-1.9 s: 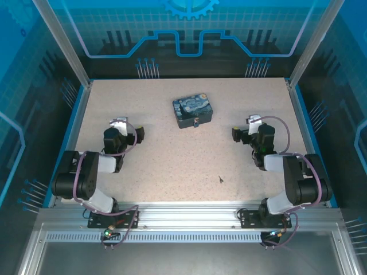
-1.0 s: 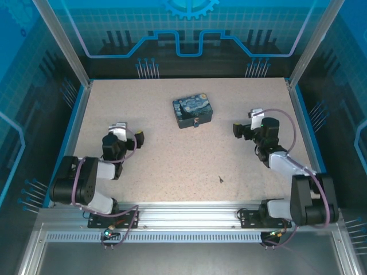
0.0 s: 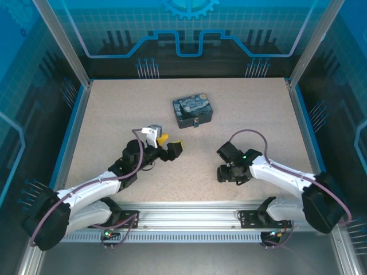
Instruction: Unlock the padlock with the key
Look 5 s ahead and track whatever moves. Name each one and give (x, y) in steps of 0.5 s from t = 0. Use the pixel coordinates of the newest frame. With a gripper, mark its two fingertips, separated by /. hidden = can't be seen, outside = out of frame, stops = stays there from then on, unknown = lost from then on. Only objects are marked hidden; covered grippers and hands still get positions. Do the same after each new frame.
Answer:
robot's left gripper: (168, 136)/(182, 141) (165, 134)/(180, 139) (165, 135)/(179, 140) (164, 135)/(179, 140) (164, 136)/(179, 140) (169, 137)/(182, 139) (178, 139)/(182, 127) (185, 143)/(186, 128) (187, 140)/(186, 127) (187, 137)/(186, 130) (186, 134)/(186, 133)
robot's right gripper: (222, 177)/(234, 177) (220, 180)/(228, 180) (221, 182)/(226, 182) (222, 182)/(223, 182) (222, 176)/(222, 176) (217, 160)/(217, 160) (205, 148)/(205, 148) (186, 140)/(186, 140) (184, 144)/(185, 144) (187, 145)/(187, 145) (188, 144)/(188, 144)

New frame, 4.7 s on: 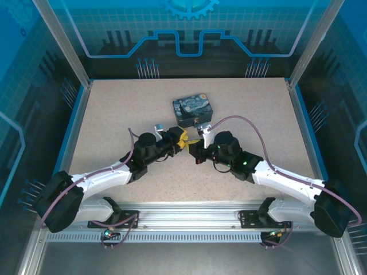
small metal key: (186, 142) (187, 137) (188, 133) (190, 134) (190, 134) (190, 134) (190, 134) (190, 134) (190, 134) (193, 135) (209, 138)
robot's left gripper: (187, 137)/(186, 131) (186, 133)/(186, 133) (192, 123)/(192, 123) (193, 125)/(193, 125) (193, 125)/(193, 125) (193, 125)/(194, 125) (194, 124)/(194, 124) (194, 124)/(194, 124) (194, 124)/(194, 124) (193, 123)/(195, 126) (174, 118)/(186, 121)
robot's right gripper: (188, 145)/(188, 144) (188, 145)/(191, 143) (194, 139)/(201, 135) (194, 141)/(198, 135) (191, 139)/(193, 136) (190, 138)/(191, 136) (190, 137)/(190, 136) (190, 136)/(190, 135) (191, 136)/(191, 135) (192, 136)/(192, 136) (209, 140)/(210, 140)

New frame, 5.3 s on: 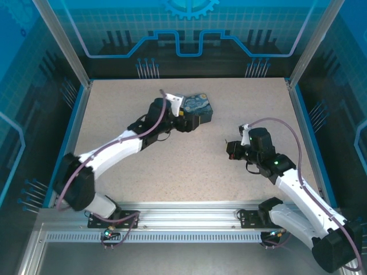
blue Starry Night tin box: (193, 111) (193, 111) (193, 111) (194, 116) (197, 128) (200, 138) (204, 134) stops
small blue padlock: hidden hidden hidden (196, 124) hidden hidden (194, 147) stops
small metal key: (227, 142) (229, 145) (231, 148) (233, 150) (233, 150) (234, 150) (234, 150) (223, 149) (211, 142) (208, 141) (207, 141)
robot's left gripper: (183, 114)/(198, 118) (199, 108)/(213, 113) (204, 108)/(217, 113) (202, 115)/(215, 121) (199, 132)/(212, 138) (204, 142)/(217, 149) (209, 138)/(222, 145) (184, 128)/(197, 133) (177, 142)/(188, 144) (183, 146)/(191, 148) (187, 146)/(195, 148)
robot's right gripper: (227, 146)/(228, 146) (232, 153)/(233, 153) (233, 153)/(233, 153) (234, 153)/(234, 153) (235, 154)/(235, 154) (235, 154)/(235, 154) (235, 154)/(235, 154) (224, 152)/(224, 152) (209, 142)/(209, 142) stops

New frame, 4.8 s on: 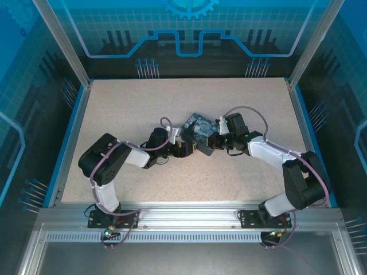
small metal key: (207, 141) (207, 141) (207, 141) (207, 142) (207, 142) (210, 143) (208, 154) (207, 153) (205, 152) stops
robot's left gripper: (185, 147)/(194, 148) (190, 144)/(198, 147) (194, 148)/(200, 150) (196, 148)/(200, 149) (197, 148)/(200, 149) stops
robot's right gripper: (208, 143)/(208, 143) (208, 142)/(208, 142) (208, 142)/(208, 142) (208, 143)/(208, 143) (208, 143)/(208, 143) (212, 144)/(212, 144) (211, 157)/(211, 157) (205, 156)/(205, 156) (206, 153)/(206, 153) stops

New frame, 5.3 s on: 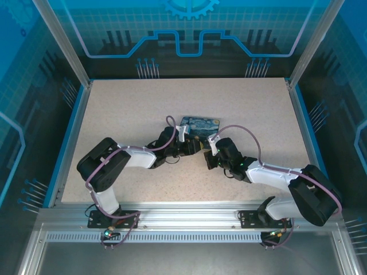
small blue padlock: (201, 145) (201, 143) (201, 142) (200, 141) (201, 144) (199, 147) (197, 149) stops
small metal key: (204, 151) (204, 148) (203, 146) (203, 144) (202, 147) (201, 151) (199, 153) (197, 153) stops
robot's left gripper: (199, 147)/(202, 146) (199, 146)/(202, 145) (200, 143)/(202, 143) (199, 142)/(202, 141) (199, 146)/(202, 145) (195, 151)/(201, 150) (186, 151)/(192, 149) (188, 151)/(193, 148) (189, 152)/(193, 149) (192, 150)/(195, 147) (194, 149)/(195, 147)
robot's right gripper: (206, 153)/(206, 153) (205, 151)/(205, 151) (204, 147)/(204, 147) (204, 145)/(204, 145) (203, 150)/(203, 149) (202, 154)/(202, 154) (200, 155)/(200, 155) (197, 155)/(197, 155) stops

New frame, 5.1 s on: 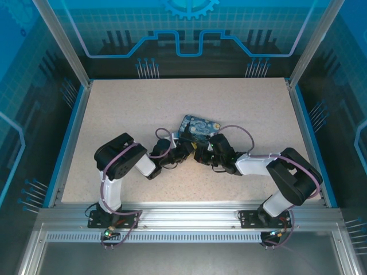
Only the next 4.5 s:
robot's right gripper: (195, 156)/(195, 156) (198, 154)/(205, 155) (205, 149)/(219, 139) (202, 166)/(210, 151) (197, 158)/(202, 149) (193, 156)/(197, 148) (191, 153)/(194, 147) (192, 152)/(195, 147) (193, 149)/(193, 149) (194, 149)/(194, 149)

